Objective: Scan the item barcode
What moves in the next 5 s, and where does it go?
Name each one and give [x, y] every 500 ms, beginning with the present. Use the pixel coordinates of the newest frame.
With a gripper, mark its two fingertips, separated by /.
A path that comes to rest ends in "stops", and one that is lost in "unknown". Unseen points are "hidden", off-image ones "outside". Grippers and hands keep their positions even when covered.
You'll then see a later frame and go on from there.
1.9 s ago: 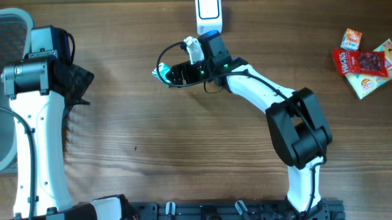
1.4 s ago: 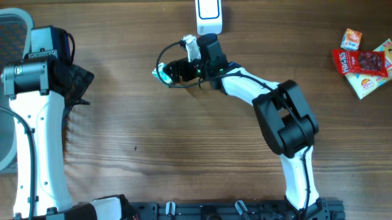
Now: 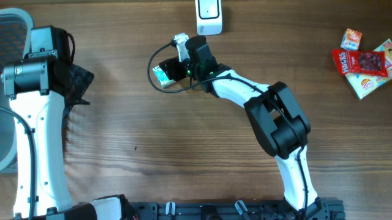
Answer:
teal tissue pack: [164, 75] [163, 75] [163, 75] [176, 67] [207, 48] [241, 31] [227, 16] hidden hidden hidden [352, 43]
robot's right gripper: [160, 65]/[172, 60] [166, 71]/[174, 68] [167, 74]/[173, 72] [182, 63]/[182, 63] [209, 43]/[209, 43] [245, 32]/[245, 32] [235, 15]/[235, 16] outside outside [306, 10]/[307, 10] [334, 48]/[357, 51]

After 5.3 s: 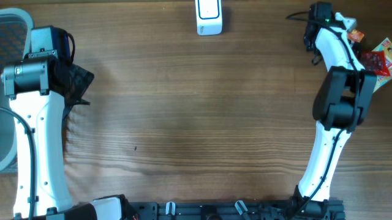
robot's right gripper: [335, 49]/[360, 55] [339, 29]/[370, 49] [300, 76]/[339, 89] [290, 117]/[324, 131] [280, 118]/[313, 132] [269, 105]/[300, 114] [264, 128]/[293, 121] [253, 134]/[279, 118] [253, 128]/[278, 112] [255, 126]/[282, 112] [276, 116]/[309, 109]

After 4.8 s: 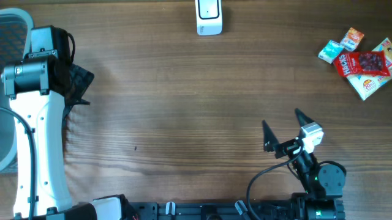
robot's left gripper: [59, 116]/[79, 85] [59, 116]/[79, 85] [59, 116]/[79, 85] [59, 116]/[79, 85] [59, 116]/[79, 85] [59, 116]/[79, 85] [59, 116]/[79, 85] [59, 116]/[79, 85] [58, 116]/[79, 85] [53, 120]/[73, 86] [90, 116]/[114, 99]
robot's right gripper: [265, 120]/[296, 109] [284, 113]/[318, 110] stops

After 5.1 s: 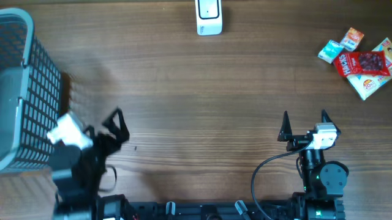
robot's left gripper: [94, 127]/[118, 112] [100, 134]/[129, 127] [106, 115]/[137, 118] [106, 112]/[135, 114] [105, 119]/[131, 114] [103, 119]/[130, 114] [108, 116]/[139, 117] [104, 117]/[136, 117] stops

